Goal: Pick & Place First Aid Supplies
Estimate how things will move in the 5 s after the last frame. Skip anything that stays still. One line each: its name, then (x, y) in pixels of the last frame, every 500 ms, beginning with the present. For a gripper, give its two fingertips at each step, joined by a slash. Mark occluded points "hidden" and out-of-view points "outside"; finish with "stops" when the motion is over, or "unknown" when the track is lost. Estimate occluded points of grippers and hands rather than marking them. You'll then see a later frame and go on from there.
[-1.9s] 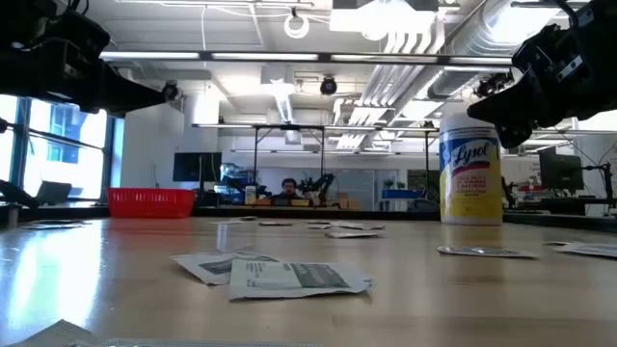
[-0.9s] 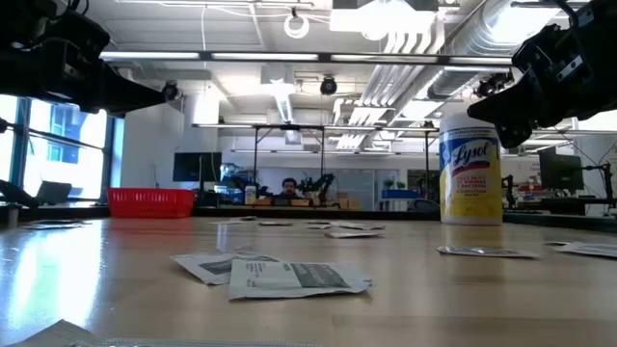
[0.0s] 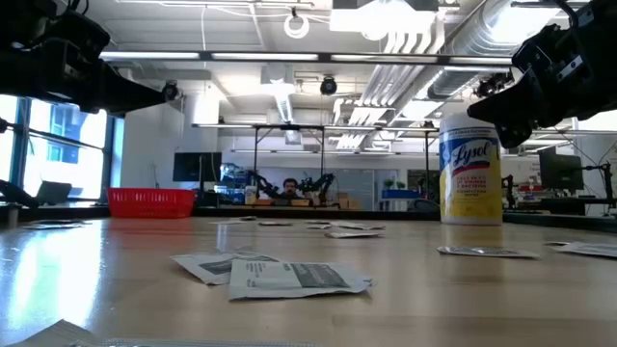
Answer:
small bandage packet: (52, 227) (52, 227) (52, 227) (52, 227) (52, 227) (52, 227) (52, 227) (52, 227) (52, 227) (54, 225) (73, 218)
robot's left gripper: (164, 101)/(163, 101) (167, 104)/(166, 102) (152, 179)/(152, 178) (163, 170)/(164, 168) (133, 166)/(134, 165) (125, 175)/(125, 175) (96, 197)/(107, 201) (82, 214)/(96, 221) (69, 225)/(84, 232) (64, 234)/(68, 236) (77, 218)/(78, 218)

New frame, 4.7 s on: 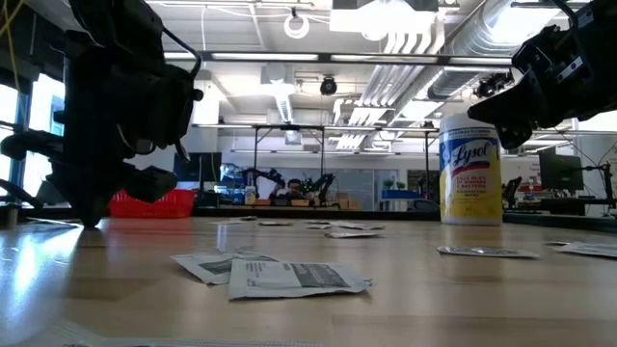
small bandage packet: (55, 223) (85, 215) (120, 225) (120, 225) (120, 225) (121, 223) (116, 219) (122, 204) (157, 170) (162, 172) (149, 191)
robot's left gripper: (64, 234)/(65, 235) (112, 200)/(112, 200) (143, 176)/(143, 176) (147, 208)/(161, 212) (128, 223)/(144, 228) (124, 234)/(125, 234) (126, 218)/(126, 218) (139, 188)/(139, 188) (183, 153)/(183, 153) (163, 160)/(163, 160) (157, 191)/(159, 191)

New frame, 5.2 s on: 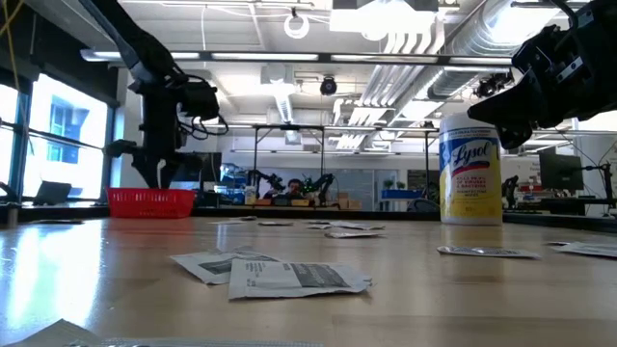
flat first aid packet: (58, 222) (58, 222) (58, 222) (57, 222) (56, 221) (56, 221) (69, 221) (84, 222) (94, 223) (118, 222) (134, 222)
robot's left gripper: (157, 191)/(166, 193) (145, 150)/(156, 151) (70, 200)/(85, 204) (77, 215)/(91, 218) (70, 223)/(82, 226) (75, 224)/(76, 224) (147, 211)/(147, 211) (63, 202)/(75, 206) (50, 222)/(69, 227) (61, 218)/(80, 221) (103, 211)/(121, 209)

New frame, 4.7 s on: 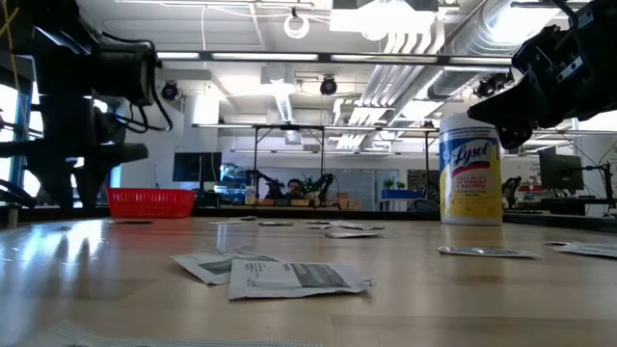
flat first aid packet: (132, 222) (135, 222) (141, 222) (148, 222) (148, 220) (151, 187) (167, 159) (166, 184) hidden hidden hidden
robot's left gripper: (72, 210)/(91, 211) (100, 220)/(120, 217) (109, 221)/(127, 218) (105, 233)/(122, 232) (114, 232)/(114, 232) (128, 184)/(128, 184) (157, 139)/(157, 139) (151, 181)/(152, 181) (150, 190)/(158, 192) (197, 152)/(210, 152) (256, 195)/(269, 195)

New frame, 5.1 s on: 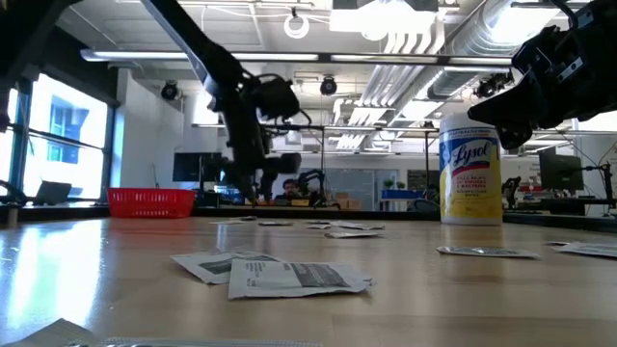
small bandage packet: (243, 219) (241, 215) (244, 215) (251, 220) (249, 220) (247, 221) (247, 221) (254, 179) (195, 127) (143, 125) (145, 164)
robot's left gripper: (254, 203)/(267, 203) (252, 219)/(265, 219) (260, 219)/(268, 219) (267, 219)/(274, 220) (262, 206)/(268, 208) (255, 221)/(262, 223) (256, 224)/(258, 225) (271, 176)/(271, 176) (207, 116)/(207, 116) (148, 110)/(148, 110) (157, 168)/(157, 168)

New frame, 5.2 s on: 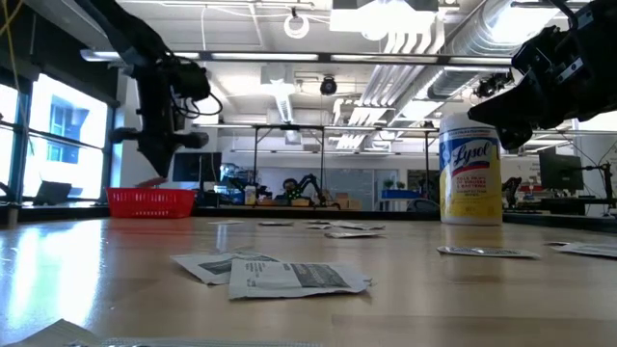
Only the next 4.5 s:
small bandage packet: (227, 223) (227, 223) (227, 223) (227, 223) (227, 223) (227, 223) (226, 222) (224, 219) (220, 216) (215, 197)
robot's left gripper: (166, 177)/(166, 177) (163, 188)/(171, 188) (171, 144)/(181, 141) (206, 108)/(213, 103) (232, 147)/(241, 145) (226, 199)/(236, 199) (231, 217)/(241, 217) (226, 222)/(236, 223) (212, 234)/(213, 234) (224, 202)/(224, 202)

